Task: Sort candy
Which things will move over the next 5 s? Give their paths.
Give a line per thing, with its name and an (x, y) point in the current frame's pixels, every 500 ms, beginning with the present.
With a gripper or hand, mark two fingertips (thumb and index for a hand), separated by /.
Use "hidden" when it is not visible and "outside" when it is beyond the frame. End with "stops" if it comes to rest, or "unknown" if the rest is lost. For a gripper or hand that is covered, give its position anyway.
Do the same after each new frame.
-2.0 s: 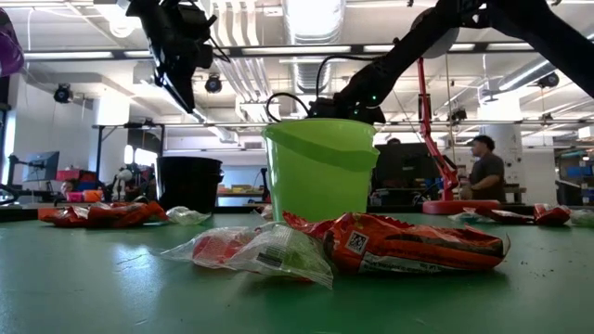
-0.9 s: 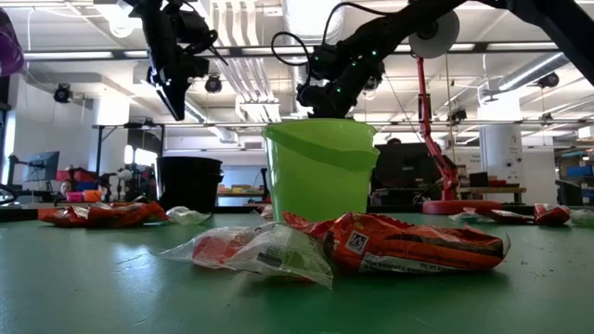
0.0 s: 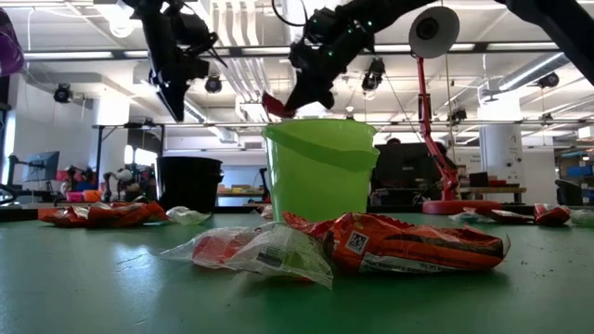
red candy packet: (278, 106) (250, 78) (222, 48) (161, 109) (101, 170) (40, 231) stops
robot's left gripper: (179, 121)/(181, 120) (176, 108)/(179, 108) (181, 98)/(184, 97) (184, 89)/(186, 87) (186, 79)/(188, 77) (186, 78)/(187, 76) (184, 78)/(185, 76) (181, 81)/(182, 79) (187, 99)/(189, 97) (197, 114)/(198, 112) (206, 81)/(208, 75)
robot's right gripper: (285, 107)/(285, 107) (265, 88)/(265, 88) (236, 53)/(236, 53) outside outside outside (128, 48)/(137, 70) (126, 77)/(136, 99) (176, 37)/(186, 59) (197, 13)/(204, 33) (204, 27)/(209, 43)

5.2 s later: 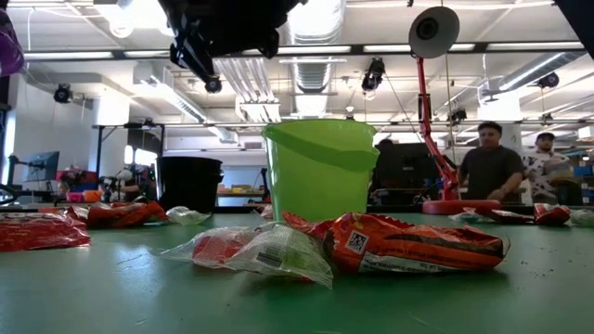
robot's left gripper: (208, 82)/(211, 75) (198, 94)/(202, 87) (208, 76)/(212, 69) (226, 42)/(228, 30) (218, 55)/(222, 44) (207, 63)/(207, 52) (162, 51)/(160, 35) (153, 57)/(151, 36) (156, 64)/(154, 44) (143, 113)/(143, 100) (133, 139)/(132, 127)
robot's right gripper: (211, 35)/(215, 50) (217, 41)/(215, 50) (210, 64)/(209, 74) (230, 84)/(229, 93) (233, 86)/(232, 95) (269, 117)/(269, 121) (286, 111)/(287, 117) (304, 85)/(306, 91) (329, 35)/(332, 45) outside/(347, 11) (355, 4)/(358, 16)

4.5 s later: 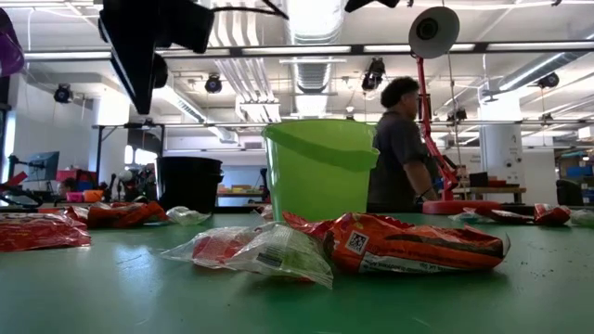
red candy packet: (41, 231) (41, 231) (41, 231) (41, 231) (41, 231) (41, 231) (41, 232) (42, 233) (48, 225) (48, 198) hidden
green plastic bucket: (320, 170) (320, 170) (320, 170) (320, 170) (320, 170) (320, 170) (320, 170) (325, 171) (332, 172) stops
robot's left gripper: (143, 113)/(143, 100) (133, 139)/(132, 127) (109, 156)/(105, 146) (76, 164)/(75, 154) (41, 184)/(36, 175) (44, 202)/(39, 193) (8, 226)/outside outside (43, 241)/(43, 241) (54, 174)/(54, 173) outside
robot's right gripper: outside/(347, 11) (355, 4)/(358, 16) (365, 9)/(368, 21) (365, 9)/(369, 22) (365, 9)/(369, 22) (365, 9)/(369, 22) (365, 9)/(369, 22) stops

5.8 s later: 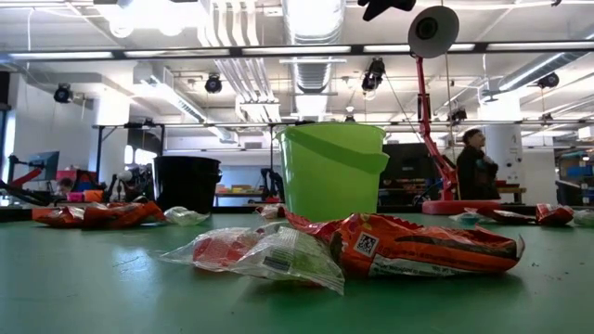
robot's left gripper: outside (15, 4)/outside (126, 9)/(127, 3) (137, 11)/(142, 6) (132, 18)/(138, 17) (123, 50)/(126, 52) (138, 88)/(137, 87) (134, 126)/(129, 120) (146, 139)/(135, 128) (140, 174)/(129, 166) (136, 195)/(125, 189)
robot's right gripper: (362, 6)/(366, 19) (364, 4)/(367, 18) (408, 40)/(411, 49) (431, 82)/(440, 85) (457, 113)/(472, 111) (434, 104)/(451, 104) (417, 101)/(435, 102) (419, 99)/(436, 101) (424, 96)/(440, 99) stops

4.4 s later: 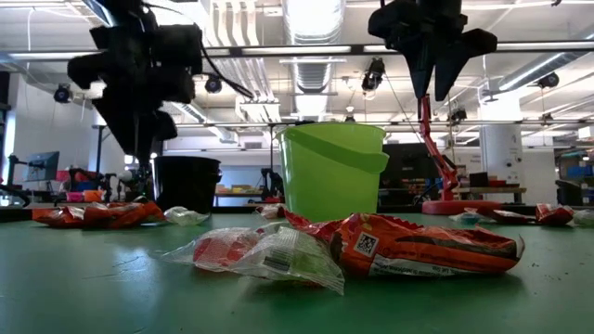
orange candy packet: (134, 212) (134, 212) (134, 212) (135, 212) (136, 211) (133, 210) (133, 205) (149, 184) (175, 138) (186, 114) (181, 111)
gloved hand on the left: outside outside outside outside outside outside (45, 106)/(52, 104) outside outside (184, 153)/(193, 151) (184, 151)/(193, 149)
robot's left gripper: (143, 166)/(132, 157) (134, 191)/(123, 185) (133, 209)/(122, 203) (128, 222)/(119, 219) (124, 217)/(123, 217) (119, 217)/(119, 217) (121, 212)/(121, 212) (140, 191)/(140, 191) (173, 140)/(173, 140) (185, 113)/(185, 113) (176, 114)/(176, 114)

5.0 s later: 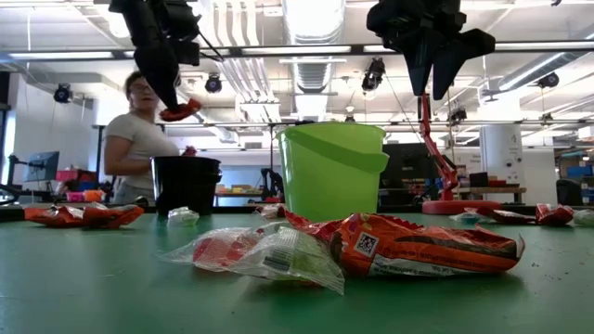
orange candy packet: (181, 111) (181, 109) (177, 109) (177, 113) (169, 113) stops
gloved hand on the left: (184, 151)/(193, 149) (186, 154)/(195, 153) (156, 124)/(163, 128) (136, 122)/(144, 127) (134, 122)/(141, 127) (122, 125)/(130, 131) (132, 114)/(133, 116) (131, 111)/(124, 109) (112, 97)/(103, 96) (96, 71)/(86, 68) (89, 65)/(79, 61)
gloved hand on the right: outside outside (202, 139)/(209, 135) (200, 140)/(208, 139) (205, 141)/(217, 141) (211, 148)/(226, 146) (240, 141)/(252, 138) (258, 142)/(267, 141) (266, 140)/(277, 142) (274, 125)/(286, 126) (277, 121)/(290, 121)
robot's left gripper: (176, 114)/(176, 114) (175, 112)/(175, 112) (171, 112)/(171, 112) (172, 115)/(172, 115) (163, 114)/(163, 114) (162, 114)/(162, 114) (162, 114)/(162, 114) (162, 113)/(162, 113) (162, 113)/(162, 113) (162, 113)/(162, 113) (169, 115)/(169, 115)

